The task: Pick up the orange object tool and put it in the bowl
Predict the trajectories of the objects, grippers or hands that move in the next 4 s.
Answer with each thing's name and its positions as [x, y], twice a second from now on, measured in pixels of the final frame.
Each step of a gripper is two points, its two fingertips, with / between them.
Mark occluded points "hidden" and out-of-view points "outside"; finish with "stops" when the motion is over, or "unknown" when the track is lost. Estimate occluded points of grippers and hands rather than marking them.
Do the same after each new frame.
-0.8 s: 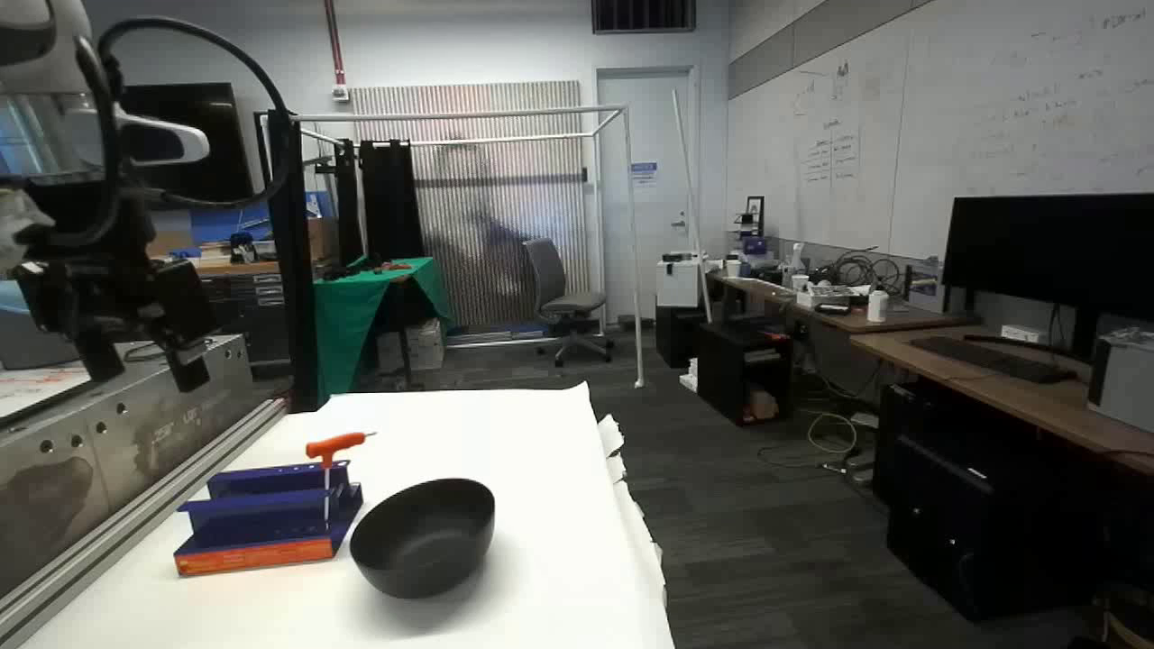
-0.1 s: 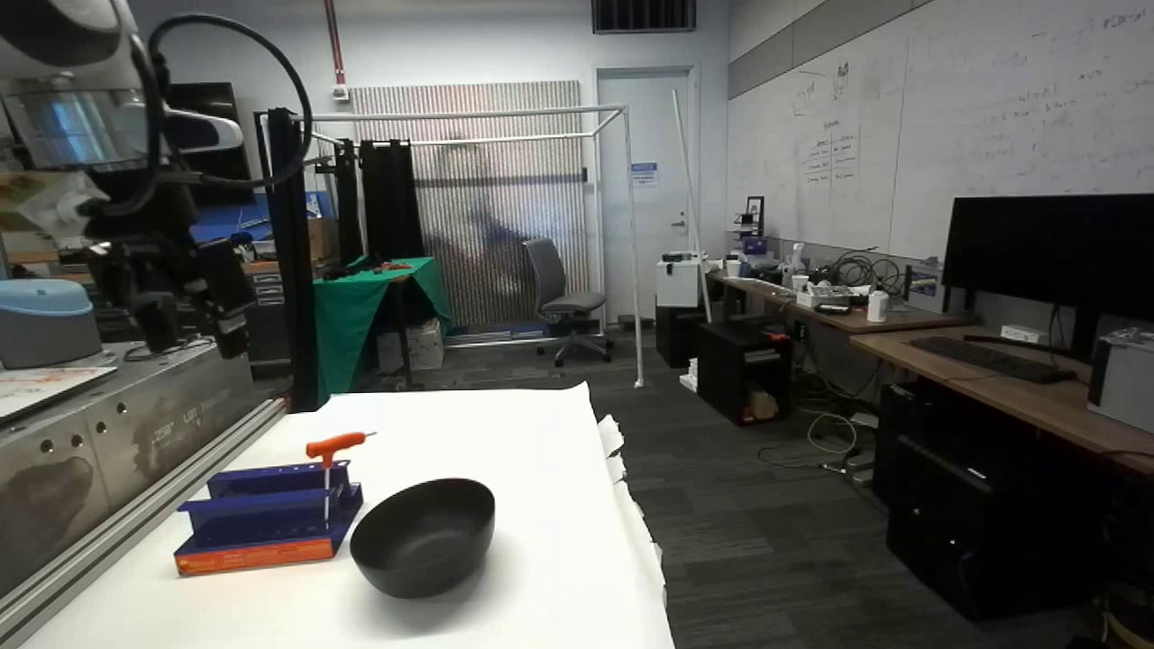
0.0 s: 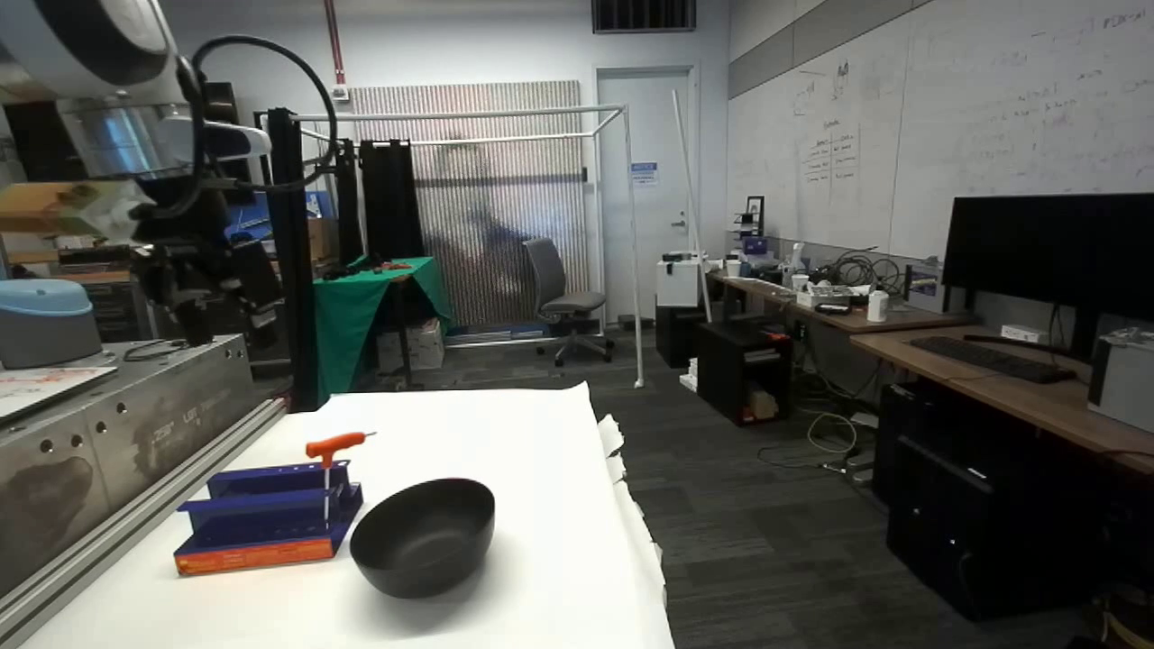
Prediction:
orange T-handle hex key: [334, 463] [334, 463] [334, 463] [332, 461] [328, 451] [356, 414] [384, 377] [403, 468] [401, 491]
gripper: [266, 348]/[205, 344] [338, 400]/[288, 396] [338, 443]/[289, 436] [329, 462]/[305, 458] [330, 449]/[319, 447] [326, 367]/[315, 366] [379, 375]/[371, 377] [396, 466]/[389, 469] [398, 489]/[390, 491]

